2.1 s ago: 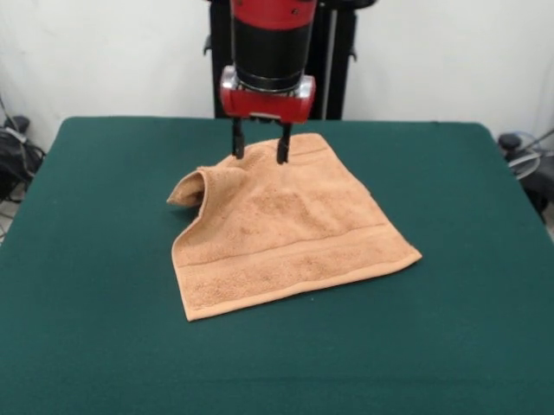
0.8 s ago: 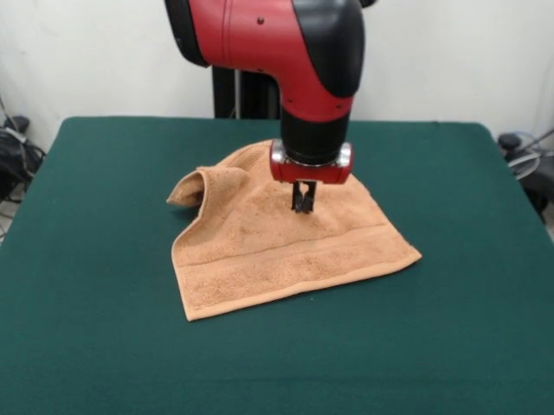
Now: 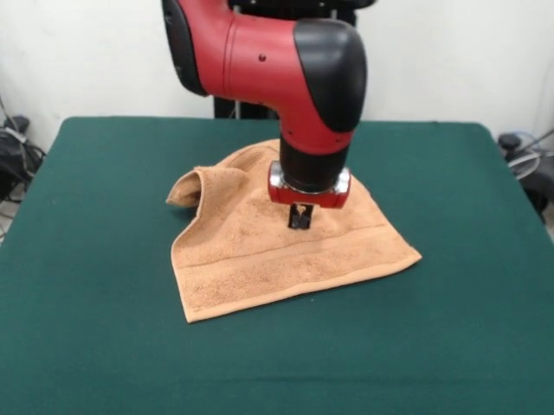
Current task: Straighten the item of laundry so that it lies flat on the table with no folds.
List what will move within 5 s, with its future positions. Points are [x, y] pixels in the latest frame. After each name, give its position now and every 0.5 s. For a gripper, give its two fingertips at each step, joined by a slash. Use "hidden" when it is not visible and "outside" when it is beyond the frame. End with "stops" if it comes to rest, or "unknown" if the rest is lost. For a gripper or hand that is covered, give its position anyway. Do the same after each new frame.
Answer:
orange towel: [285, 228] [285, 229] [285, 229] [285, 229] [286, 230] [286, 230] [286, 230] [286, 230] [286, 231] [281, 232] [268, 233]
gripper: [302, 228]/[302, 228] [302, 229]/[302, 229] [302, 230]/[302, 230] [302, 230]/[302, 230] [303, 231]/[303, 231] [303, 232]/[303, 232] [303, 232]/[303, 232] [304, 232]/[304, 232] [305, 231]/[305, 231] [304, 232]/[304, 232] [285, 232]/[285, 232]

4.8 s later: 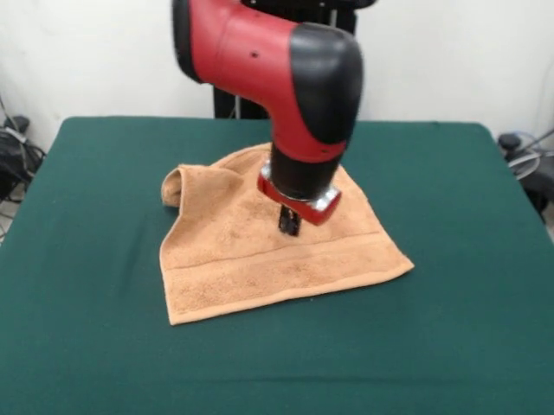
orange towel: [272, 233] [261, 231] [253, 230] [254, 231] [266, 236] [289, 244] [301, 251] stops
gripper: [291, 233]/[291, 233] [270, 231]/[270, 231] [270, 232]/[270, 232] [272, 233]/[272, 233] [282, 236]/[282, 236] [312, 245]/[312, 245] [320, 251]/[320, 251] stops

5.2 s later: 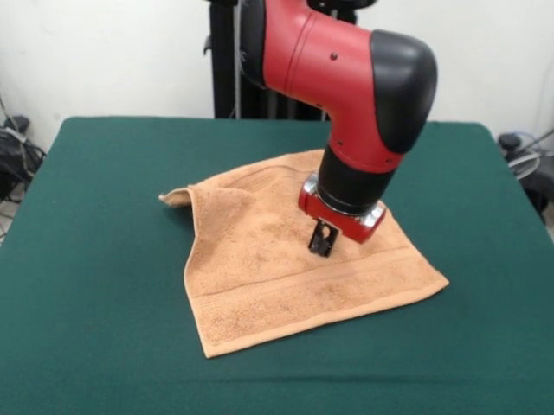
orange towel: [300, 253] [316, 258] [321, 259] stops
gripper: [319, 254]/[319, 254] [336, 258]/[336, 258] [342, 259]/[342, 259] [342, 258]/[342, 258] [347, 244]/[347, 244] [325, 235]/[325, 235] [294, 245]/[294, 245] [294, 251]/[294, 251] [295, 251]/[295, 251] [297, 253]/[297, 253] [302, 257]/[302, 257]

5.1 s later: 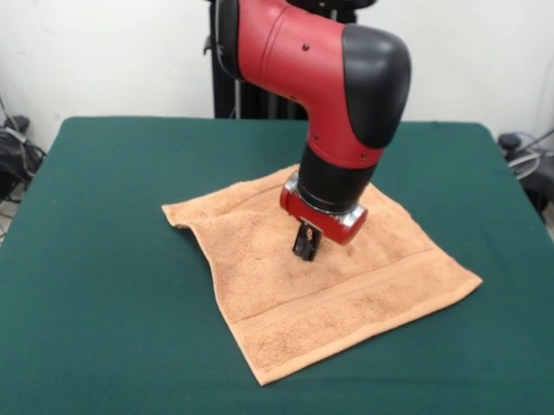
orange towel: [324, 263] [325, 264] [325, 264] [330, 268] [341, 278] [344, 282] [345, 283] [343, 283] [333, 284] [291, 275] [258, 266]
gripper: [303, 257]/[303, 257] [305, 259]/[305, 259] [305, 259]/[305, 259] [310, 263]/[310, 263] [322, 274]/[322, 274] [326, 278]/[326, 278] [325, 280]/[320, 277] [324, 280]/[319, 277] [313, 281]/[307, 278] [274, 273]/[268, 270] [234, 260]/[229, 256]

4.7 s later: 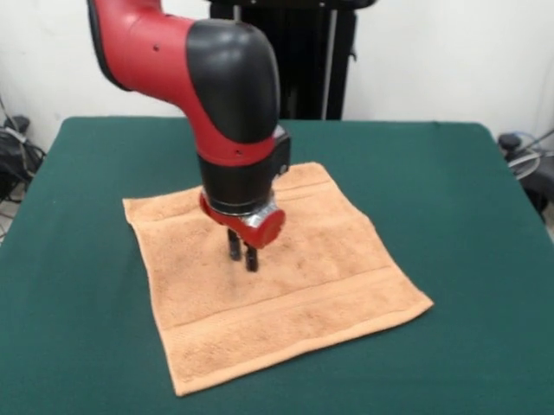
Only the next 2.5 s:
orange towel: [264, 269] [254, 264] stops
gripper: [247, 266]/[240, 262] [229, 256]/[229, 256] [228, 256]/[228, 256] [226, 232]/[226, 232] [219, 180]/[219, 180] [196, 182]/[196, 182]

